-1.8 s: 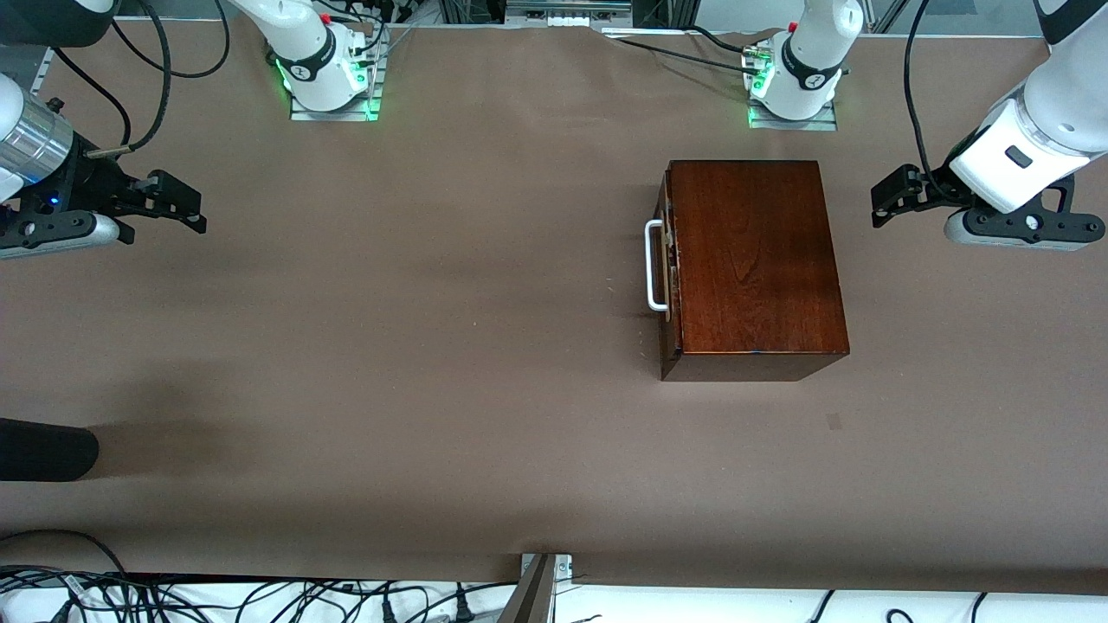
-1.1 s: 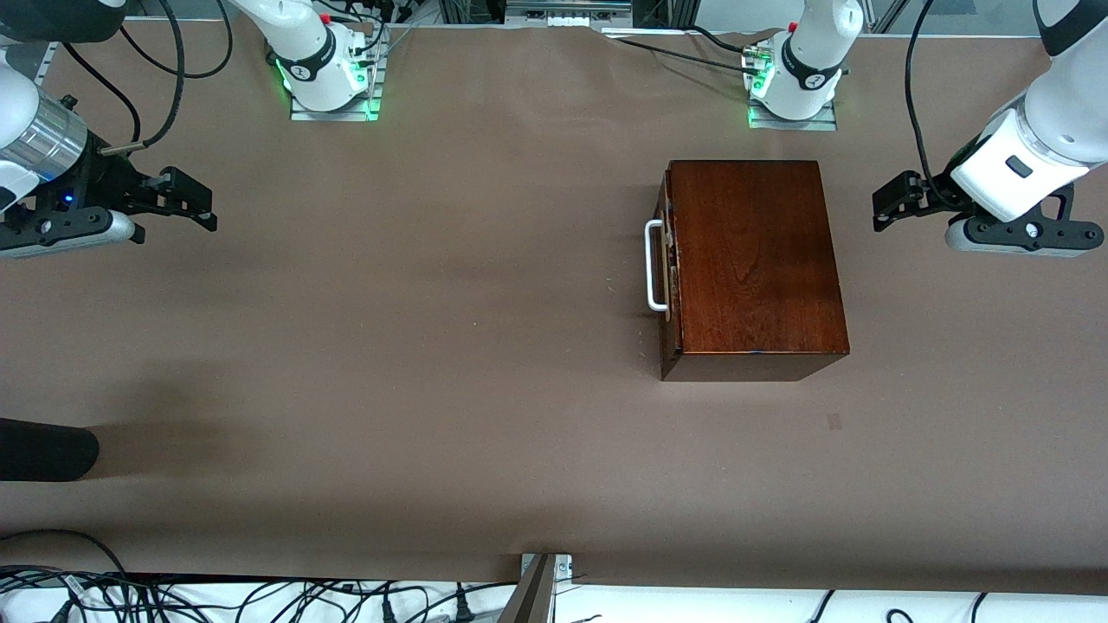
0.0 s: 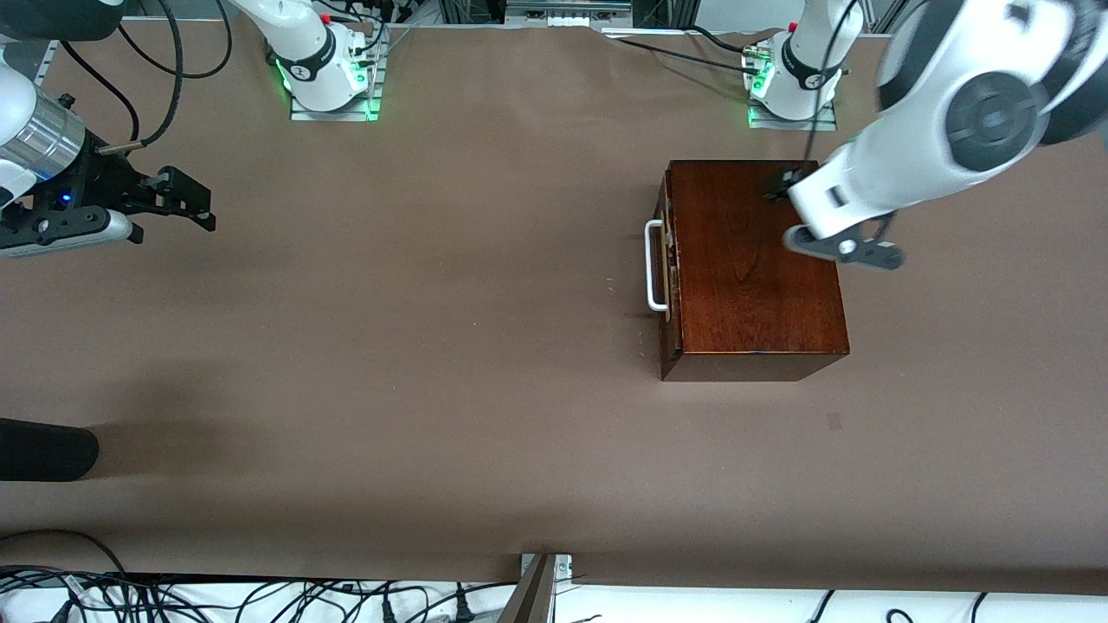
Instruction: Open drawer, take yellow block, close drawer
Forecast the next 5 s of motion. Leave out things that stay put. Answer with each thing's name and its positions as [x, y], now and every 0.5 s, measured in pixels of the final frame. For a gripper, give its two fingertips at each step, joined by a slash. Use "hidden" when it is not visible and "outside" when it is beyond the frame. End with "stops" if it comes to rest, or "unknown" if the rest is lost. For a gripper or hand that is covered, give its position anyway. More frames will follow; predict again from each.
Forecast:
wooden drawer with white handle: [743, 270] [743, 270] [743, 270] [743, 270] [743, 270] [743, 270] [741, 270] [736, 270] [721, 270] [697, 270] [691, 270]
yellow block: hidden hidden hidden hidden hidden hidden hidden hidden [667, 232] [645, 230] [639, 230]
robot's left gripper: [773, 196]/[834, 211] [628, 234]/[682, 243] [598, 245]/[650, 251] [597, 258]/[647, 262] [601, 251]/[649, 252] [605, 256]/[652, 257] [604, 262]/[650, 261] [597, 264]/[644, 262] [581, 265]/[628, 262] [555, 264]/[602, 262] [550, 264]/[597, 260]

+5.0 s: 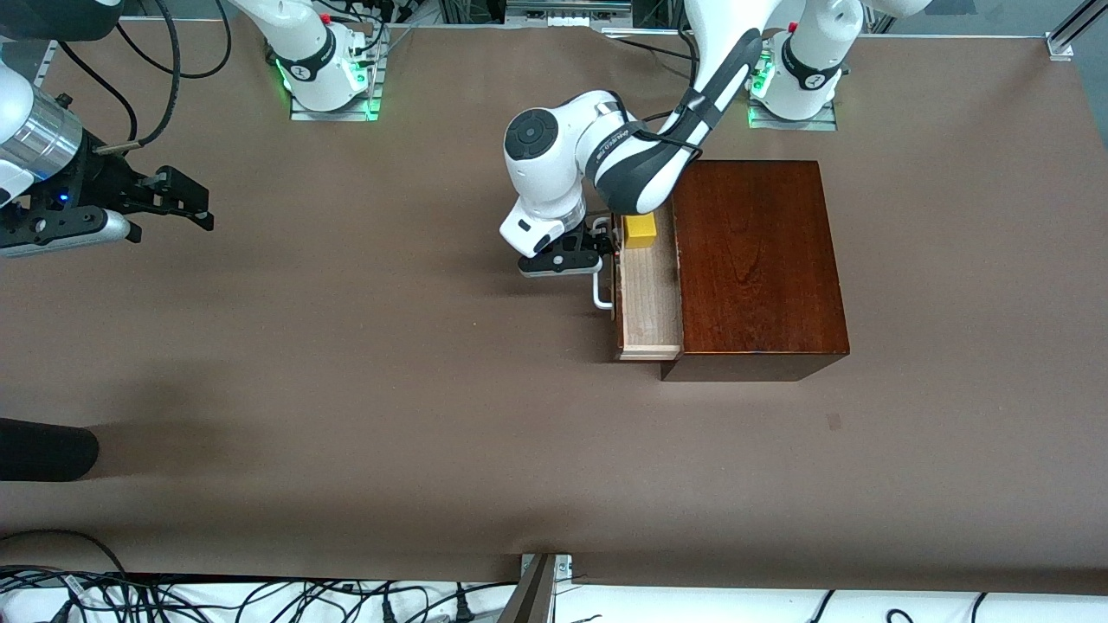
robot's left gripper: [549, 264]/[597, 261] [547, 249]/[599, 247] [645, 264]/[709, 257] [811, 250]/[883, 250] [862, 223]/[931, 227] [880, 219]/[950, 225] [911, 252]/[981, 256] [914, 245]/[987, 250] stops
robot's right gripper: [142, 236]/[209, 225] [144, 226]/[210, 214] [158, 233]/[222, 222] [236, 235]/[295, 208] [445, 198]/[479, 150] [598, 205]/[607, 158] [624, 238]/[628, 194] [637, 244]/[638, 201] [632, 253]/[633, 211] [635, 246]/[635, 222] [637, 226]/[638, 200]

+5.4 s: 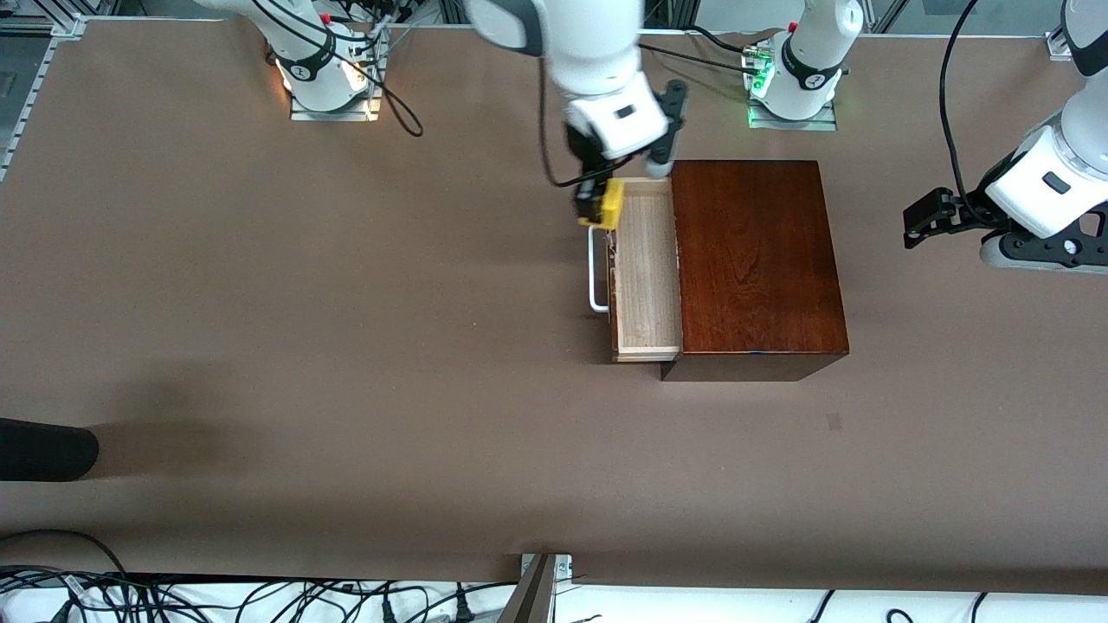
wooden drawer with white handle: [687, 270] [687, 270] [687, 270] [687, 270] [687, 270] [708, 270] [733, 270] [741, 270] stops
yellow block: [604, 202] [439, 251] [275, 299] [285, 308] [310, 314] [321, 314] stops
robot's left gripper: [909, 240]/[982, 245] [824, 190]/[886, 212] [660, 205]/[696, 250] [534, 226]/[547, 274] [551, 234]/[548, 280] [604, 247]/[598, 293] [629, 251]/[625, 298] [641, 256]/[639, 303] [643, 259]/[643, 306] [605, 214]/[635, 258] [763, 221]/[830, 251]
robot's right gripper: [592, 221]/[602, 192] [384, 282]/[417, 253] [255, 304]/[291, 286] [267, 308]/[297, 303] [299, 315]/[324, 314] [311, 317]/[335, 317] [312, 314]/[343, 313] [253, 295]/[303, 292] [155, 227]/[215, 222] [132, 204]/[197, 199] [116, 201]/[184, 196]

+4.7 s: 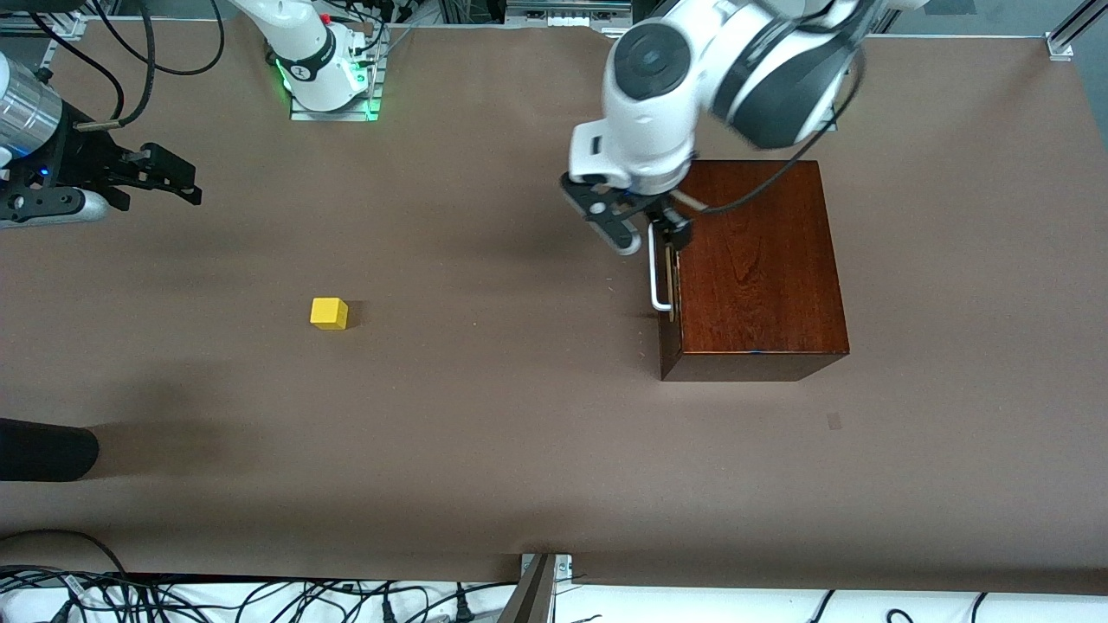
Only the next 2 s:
robot's left gripper: [631, 202]/[672, 242] [824, 233]/[898, 258] [876, 247]/[953, 264] [910, 259]/[980, 261] [915, 243]/[983, 245]

